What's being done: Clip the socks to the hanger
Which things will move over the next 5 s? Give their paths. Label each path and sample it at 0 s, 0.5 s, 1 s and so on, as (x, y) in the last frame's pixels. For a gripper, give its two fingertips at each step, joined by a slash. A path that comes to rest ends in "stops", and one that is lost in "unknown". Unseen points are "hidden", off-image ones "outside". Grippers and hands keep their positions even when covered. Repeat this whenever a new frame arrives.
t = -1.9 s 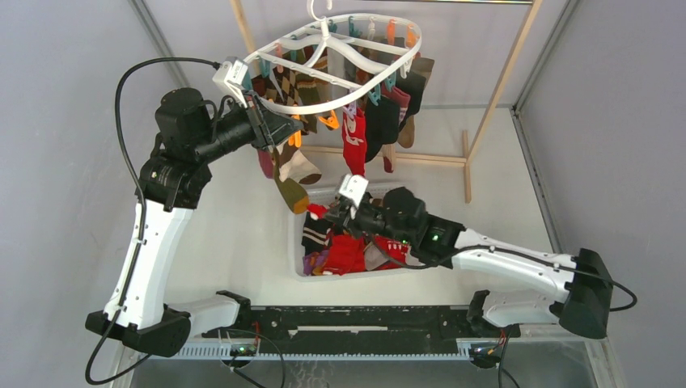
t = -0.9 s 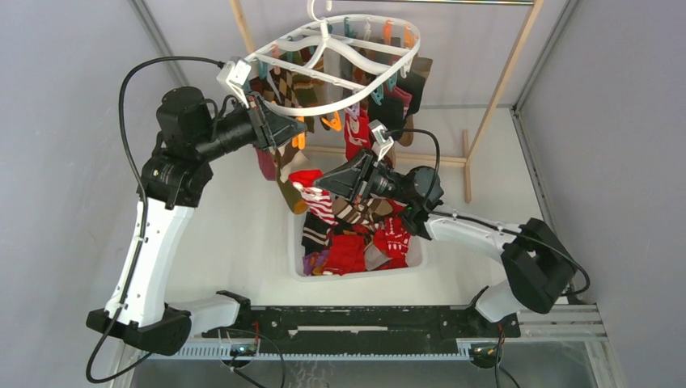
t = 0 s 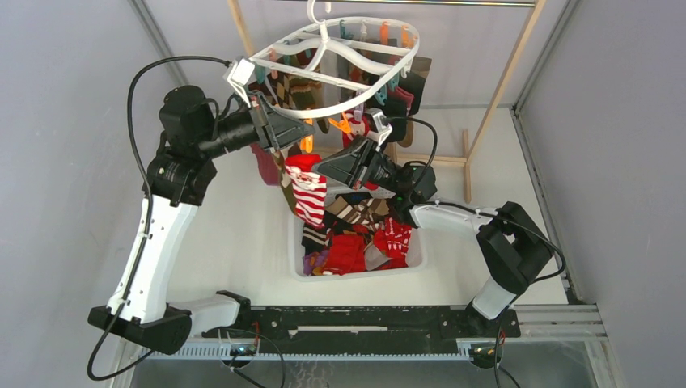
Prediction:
red and white striped sock: (307, 189) (310, 181) (311, 179) (311, 179) (312, 177) (312, 170) (313, 163) (312, 165) (310, 167) (305, 171) (303, 171)
orange clip: (307, 136) (309, 136) (309, 136) (309, 136) (310, 135) (312, 130) (314, 124) (313, 126) (310, 128) (307, 129) (305, 130)
orange clip: (341, 124) (341, 124) (341, 123) (341, 122) (342, 122) (346, 115) (350, 109) (349, 114) (347, 117) stops
robot's left gripper: (313, 128)/(314, 128) (314, 129)/(315, 129) (315, 128)/(315, 129) (315, 127)/(316, 128) (315, 127)/(316, 127) (313, 126)/(317, 129) (308, 131)/(319, 140) (305, 150)/(316, 157) (309, 158)/(309, 158) (304, 161)/(304, 161) (301, 162)/(301, 162)
robot's right gripper: (312, 163)/(312, 163) (315, 156)/(315, 156) (316, 154)/(316, 154) (316, 154)/(316, 154) (317, 149)/(317, 149) (318, 145)/(318, 145) (319, 140)/(319, 140) (319, 144)/(319, 143) (323, 147)/(321, 145) (342, 148)/(348, 144) (341, 127)/(350, 122)

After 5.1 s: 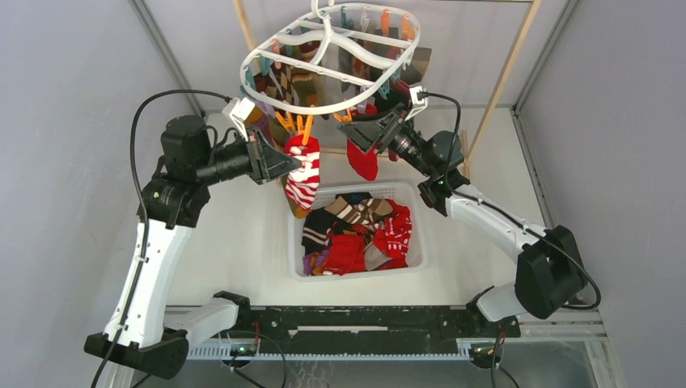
red and white striped sock: (302, 170) (317, 156) (332, 141) (279, 171) (294, 154) (285, 157) (281, 156) (281, 154) (282, 152) (288, 152) (288, 153)
orange clip: (304, 130) (305, 126) (306, 122) (279, 116) (280, 115) (276, 114) stops
orange clip: (343, 117) (337, 117) (331, 117) (308, 115) (303, 110) (303, 108) (305, 112) (305, 115) (303, 118) stops
robot's left gripper: (300, 162)/(300, 162) (298, 160)/(298, 160) (272, 148)/(293, 152) (280, 128)/(302, 133) (295, 116)/(311, 119) (302, 113)/(311, 113) (305, 110)/(305, 110) (305, 108)/(305, 108) (300, 113)/(300, 113) stops
robot's right gripper: (340, 123)/(349, 117) (338, 125)/(340, 122) (331, 125)/(331, 125) (306, 123)/(306, 123) (300, 122)/(300, 122) (300, 120)/(300, 120) (298, 122)/(303, 119) (305, 149)/(317, 140) (317, 204)/(331, 190) (347, 266)/(355, 244) (353, 270)/(353, 249)

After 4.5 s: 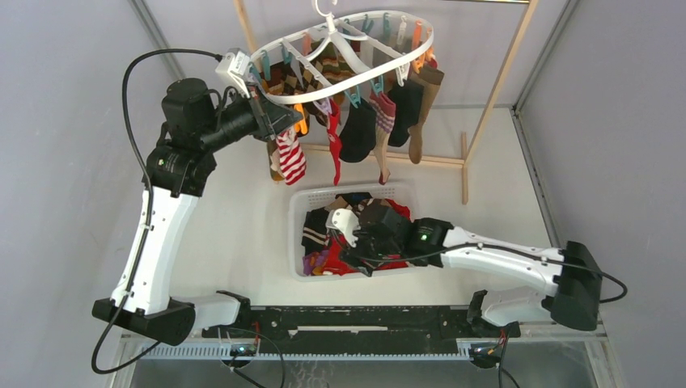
red sock with white pompom: (345, 255) (345, 255) (345, 255) (345, 254) (345, 253) (341, 241) (342, 233) (345, 229) (348, 226) (350, 225) (354, 226)
robot's right gripper: (349, 266)/(356, 244) (354, 269)/(353, 248) (352, 272)/(348, 253) (341, 272)/(338, 256) (334, 264)/(334, 264) (328, 227)/(328, 227) (338, 220)/(341, 219) (338, 202)/(344, 200) (347, 199)/(356, 197) (349, 198)/(361, 196) (362, 198)/(378, 199)

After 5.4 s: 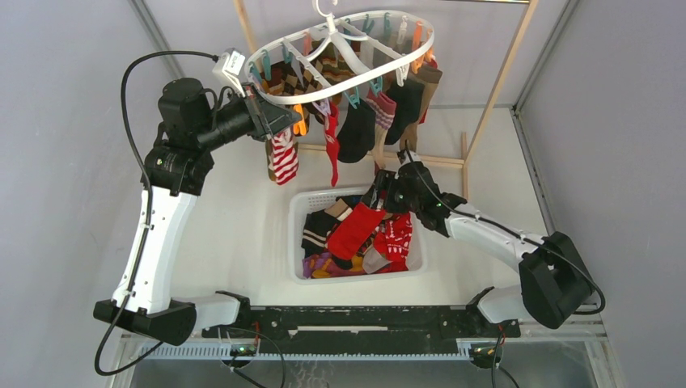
red sock with white pompom: (357, 226) (358, 225) (358, 223) (359, 215) (353, 225) (327, 193) (318, 180) (312, 178) stops
orange clip: (299, 120) (300, 121) (301, 122) (301, 122) (302, 124) (305, 125) (309, 127) stops
robot's left gripper: (299, 115)/(299, 115) (300, 117)/(300, 117) (301, 117)/(301, 117) (301, 117)/(301, 117) (302, 119)/(302, 119) (305, 120)/(305, 120) (309, 122)/(309, 122) stops
robot's right gripper: (363, 200)/(383, 202) (362, 198)/(366, 198) (354, 210)/(382, 196) (350, 205)/(363, 190) (344, 220)/(346, 207) (317, 179)/(317, 179) (311, 161)/(311, 160) (307, 158)/(307, 158) (307, 151)/(307, 151) stops

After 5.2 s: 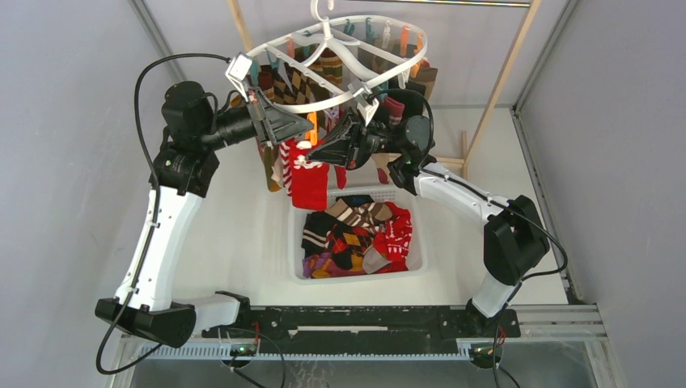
red and white striped sock: (287, 164) (289, 164) (290, 164) (292, 162) (303, 151) (300, 158) (302, 153) (299, 150) (305, 154) (318, 156) (324, 157)
red sock with white pompom: (309, 175) (314, 173) (317, 175) (319, 172) (324, 163) (321, 163) (318, 168) (313, 165) (335, 156) (345, 156) (354, 155)
orange clip: hidden hidden hidden hidden (289, 115) (289, 119) (289, 119) (289, 119) (294, 122) (307, 124) (313, 125)
orange clip: (312, 129) (313, 128) (313, 127) (314, 124) (319, 119) (319, 119) (318, 119) (317, 119) (324, 121) (340, 122) (348, 120)
robot's left gripper: (312, 124)/(312, 124) (312, 124)/(312, 124) (312, 126)/(312, 126) (312, 125)/(312, 126) (303, 128)/(316, 138) (306, 149)/(316, 158) (311, 148)/(311, 148) (304, 148)/(304, 148) (277, 161)/(299, 168) (214, 186)/(243, 186) (214, 195)/(240, 187)
robot's right gripper: (306, 153)/(306, 153) (313, 147)/(313, 147) (315, 152)/(315, 152) (316, 149)/(316, 149) (319, 147)/(317, 140) (320, 151)/(317, 141) (320, 152)/(316, 142) (340, 162)/(344, 149) (366, 178)/(382, 163) (443, 173)/(473, 179) (476, 187)/(503, 201)

